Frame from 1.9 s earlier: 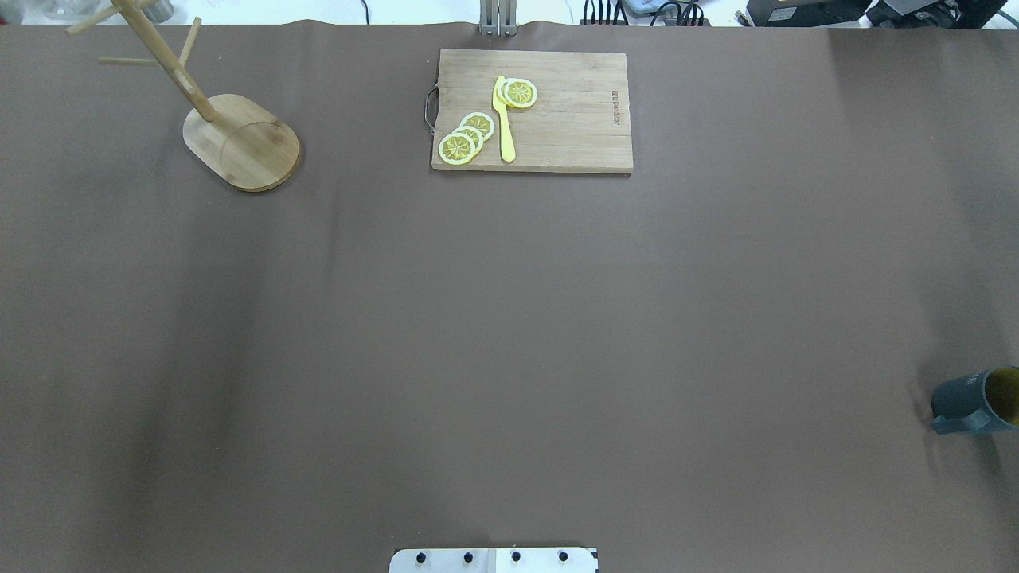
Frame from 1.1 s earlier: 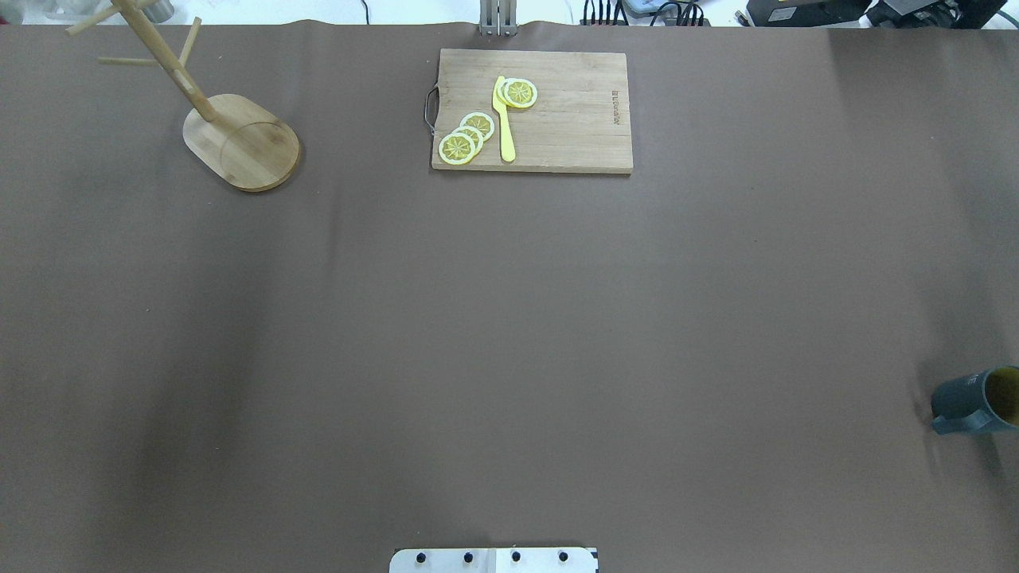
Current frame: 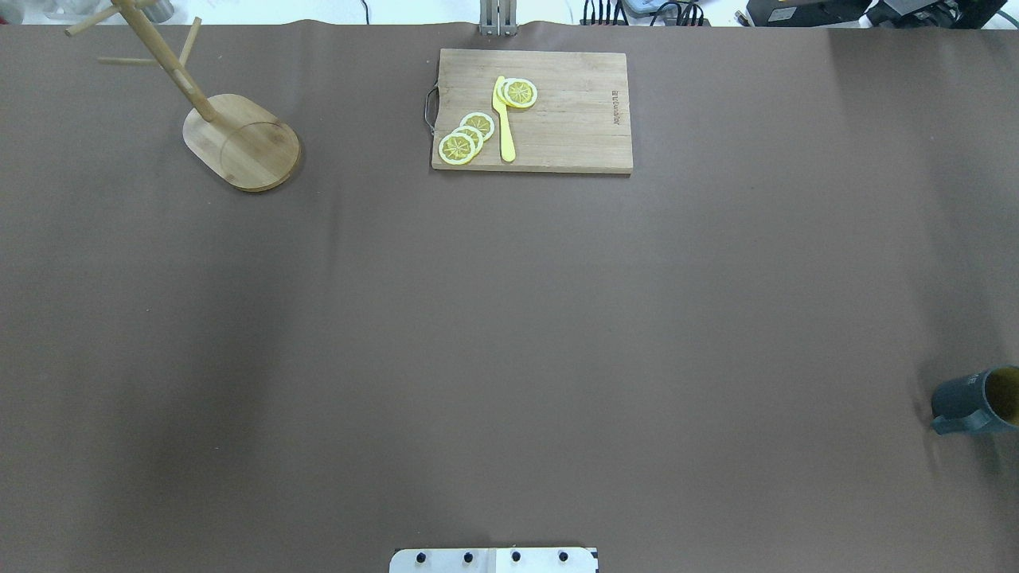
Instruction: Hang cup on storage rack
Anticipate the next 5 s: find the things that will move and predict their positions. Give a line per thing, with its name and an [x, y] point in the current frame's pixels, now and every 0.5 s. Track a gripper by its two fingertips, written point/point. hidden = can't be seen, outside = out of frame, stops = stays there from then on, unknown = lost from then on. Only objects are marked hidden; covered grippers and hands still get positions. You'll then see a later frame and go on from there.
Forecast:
blue mug with yellow interior: [981, 399] [981, 399] [981, 399] [981, 399] [981, 399] [981, 399] [981, 399] [981, 399] [980, 396] [975, 377] [967, 345]

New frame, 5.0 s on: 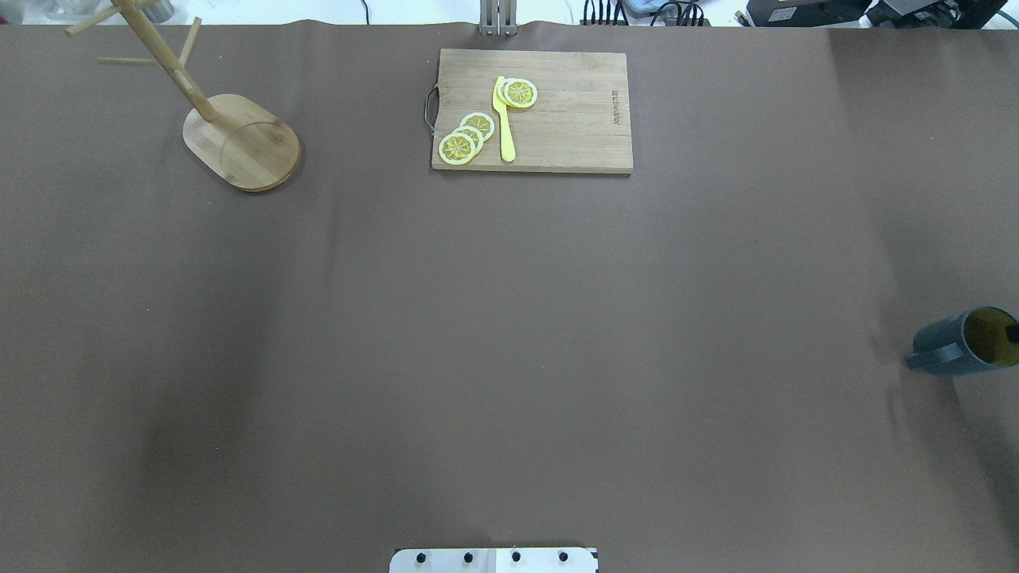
blue mug with yellow interior: [966, 342] [910, 262] [819, 207] [713, 209] [560, 265] [509, 291] [498, 299] stops
robot's left gripper: outside outside outside outside outside outside outside outside outside outside [35, 167]/[78, 198]
robot's right gripper: [1017, 333]/outside [959, 245]/[962, 245] [873, 192]/[876, 192] [728, 213]/[732, 213] [589, 265]/[592, 266] [531, 296]/[534, 297] [524, 303]/[526, 304] [507, 289]/[534, 300] [513, 238]/[577, 260] [602, 192]/[668, 205] [712, 155]/[780, 158]

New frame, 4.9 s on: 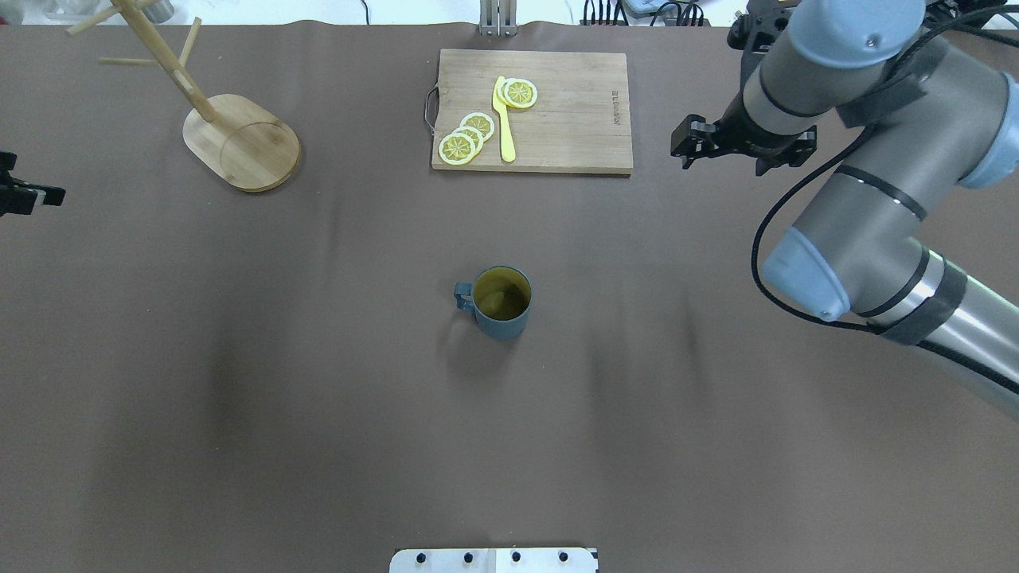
robot's left gripper: [15, 163]/[59, 196] [112, 181]/[156, 211] [236, 216]/[280, 246] [333, 271]/[378, 301] [386, 290]/[432, 320] [412, 288]/[455, 316] [429, 288]/[466, 312] [436, 288]/[469, 309] [440, 288]/[470, 308] [448, 289]/[471, 304] [454, 290]/[471, 301]
robot's right gripper: [689, 161]/[757, 167] [832, 143]/[903, 138] [982, 168]/outside outside outside outside stops

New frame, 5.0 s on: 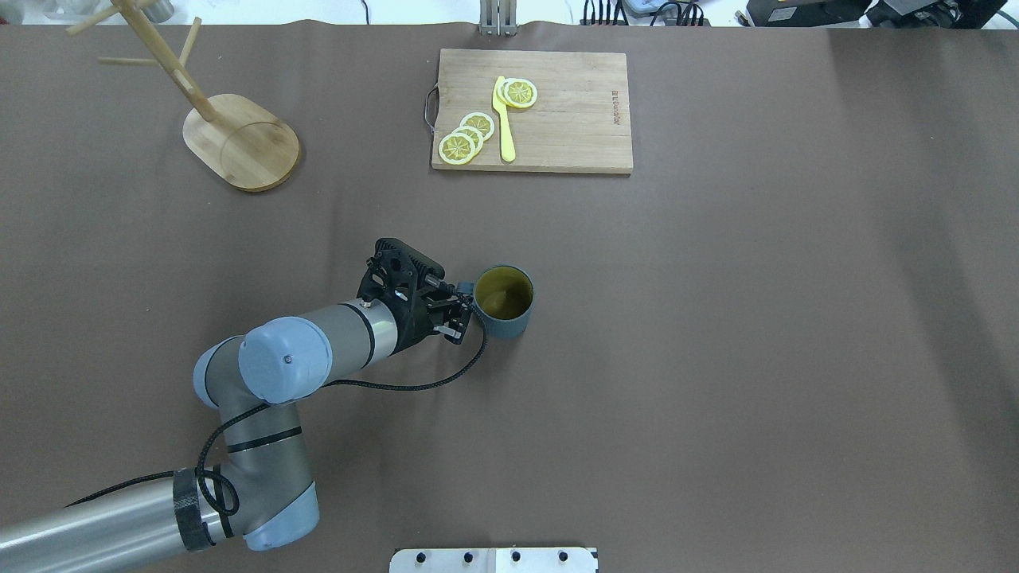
blue mug with yellow interior: [503, 301] [502, 302] [498, 300] [501, 284] [491, 251] [478, 220] [468, 174] [468, 134] [452, 97] [395, 45] [352, 7]
robot's left gripper: [454, 290]/[471, 301] [458, 287]/[472, 295] [464, 288]/[467, 290] [467, 277]/[470, 278] [456, 248]/[459, 248] [440, 212]/[442, 212] [434, 185]/[437, 184] [440, 161]/[442, 159] [434, 136]/[435, 134] [396, 95]/[396, 91] [360, 50]/[359, 46]

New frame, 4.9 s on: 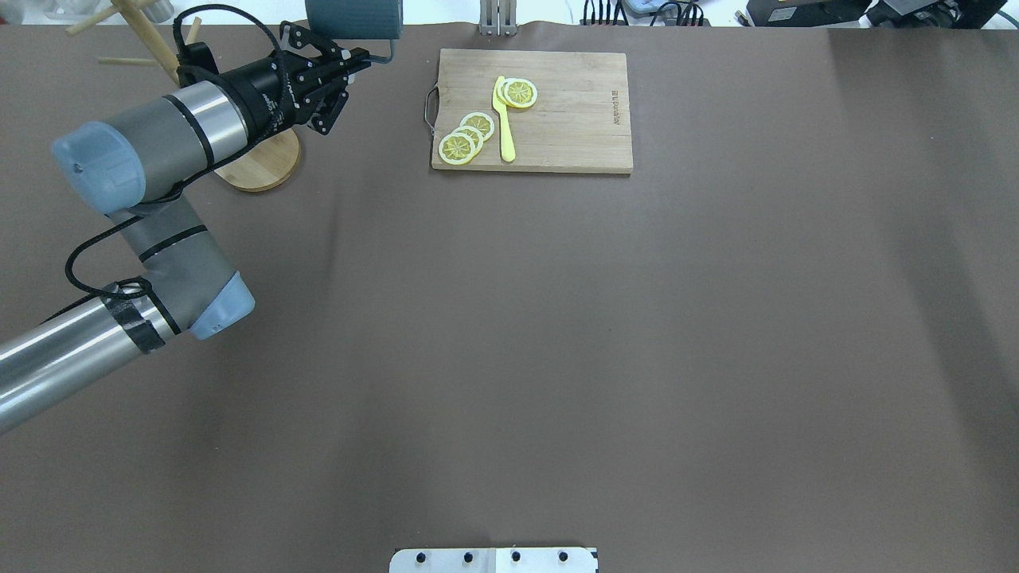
blue mug with yellow interior: [355, 8] [338, 2] [292, 1] [244, 0] [225, 0] [206, 4] [195, 9] [184, 14] stops
robot's left gripper: [366, 57]/[366, 53] [351, 39]/[350, 35] [320, 34]/[318, 30] [274, 19]/[272, 15] [256, 27]/[254, 23] [242, 41]/[239, 38] [230, 50]/[228, 47] [221, 58]/[219, 55] stops

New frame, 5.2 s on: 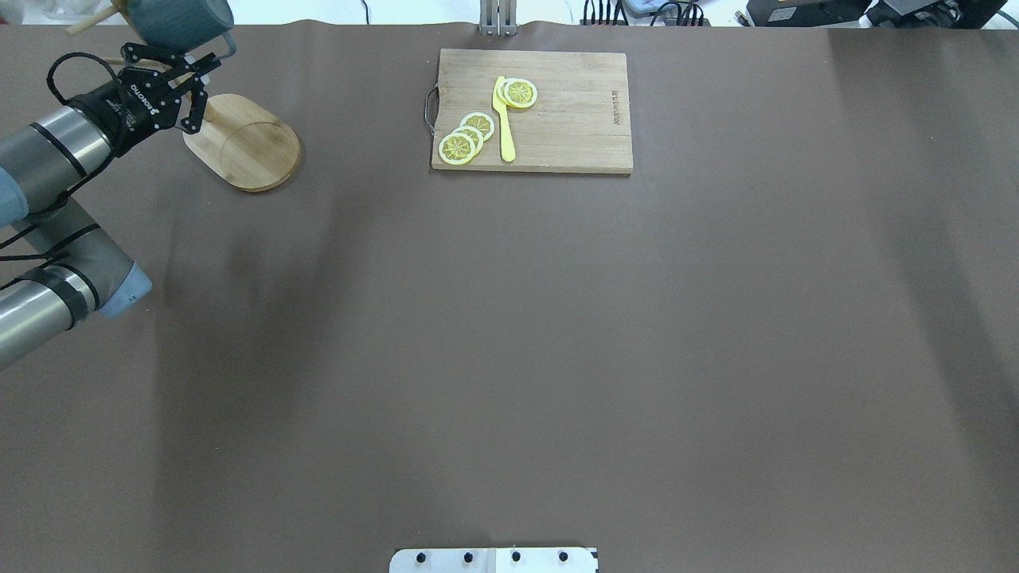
robot's left gripper: [219, 62]/[214, 56] [227, 78]/[198, 40] [230, 90]/[185, 32] [214, 94]/[164, 32] [206, 87]/[151, 21] [214, 118]/[176, 61] [205, 141]/[188, 110] [180, 146]/[184, 146] [168, 143]/[192, 171] [149, 149]/[184, 198] [120, 125]/[158, 179]

